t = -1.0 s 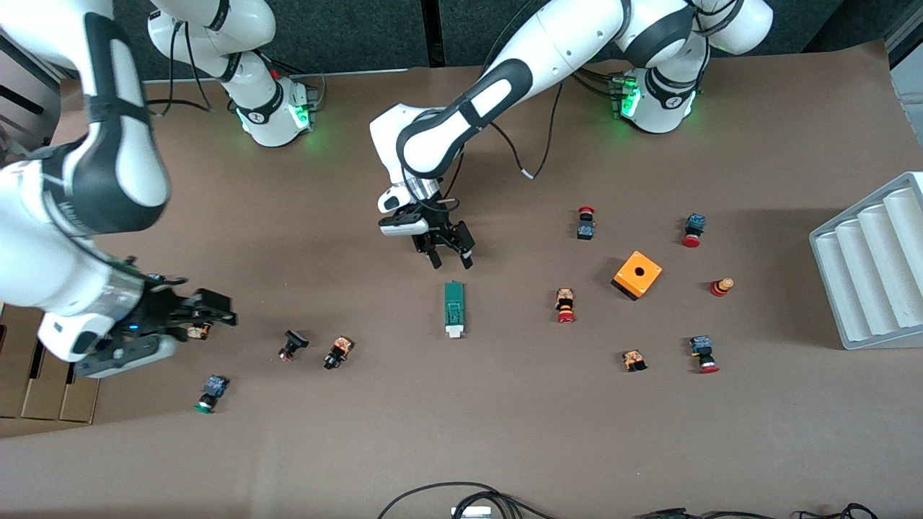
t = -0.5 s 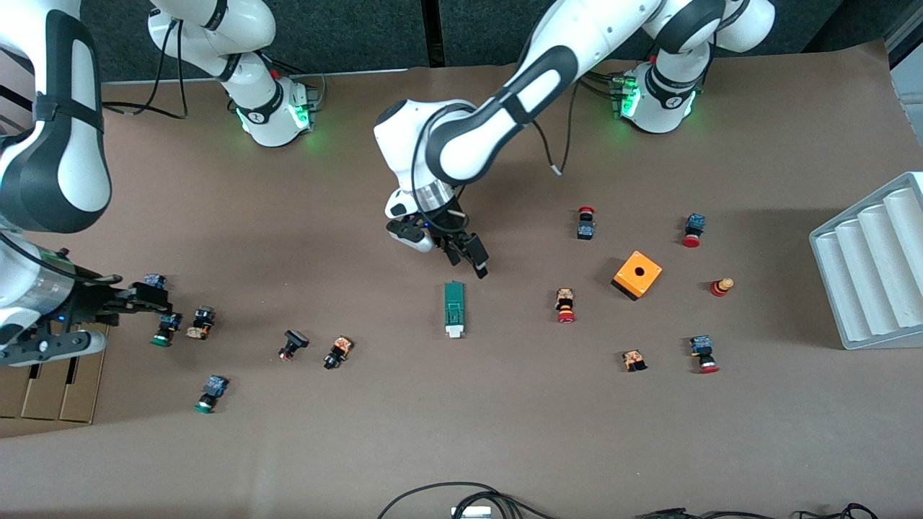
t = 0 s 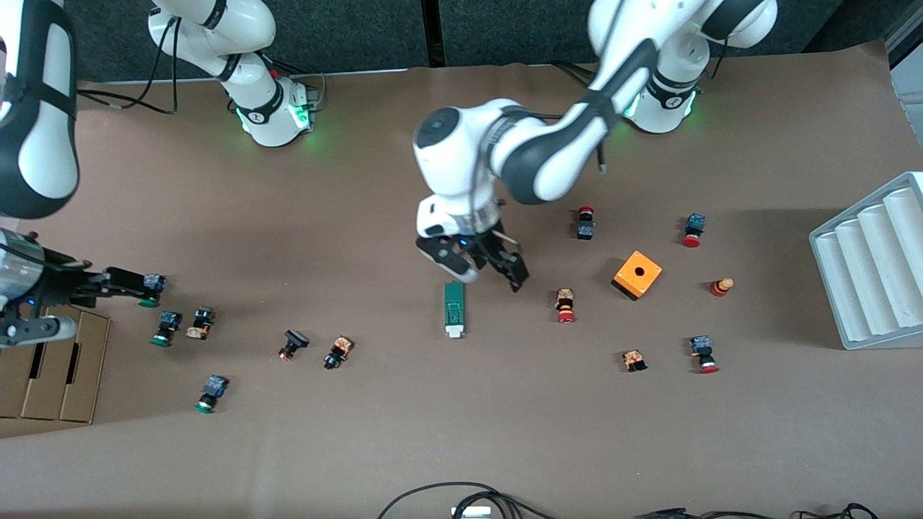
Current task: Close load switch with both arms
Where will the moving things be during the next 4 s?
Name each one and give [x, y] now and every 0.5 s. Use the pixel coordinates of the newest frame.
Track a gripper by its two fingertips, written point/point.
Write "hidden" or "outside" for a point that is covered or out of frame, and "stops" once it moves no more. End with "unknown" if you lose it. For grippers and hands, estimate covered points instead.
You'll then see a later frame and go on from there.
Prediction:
robot's left gripper: [484, 271]/[518, 291] [522, 284]/[570, 302] [612, 290]/[672, 301] [720, 266]/[786, 270] [815, 267]/[880, 274] [827, 254]/[889, 258] [809, 206]/[869, 210] [791, 208]/[852, 214] [787, 211]/[848, 214]
robot's right gripper: [96, 301]/[146, 294] [55, 281]/[106, 278] [80, 280]/[129, 281] [66, 267]/[116, 272] [69, 256]/[120, 258] [73, 254]/[123, 255] [86, 257]/[135, 258] stops

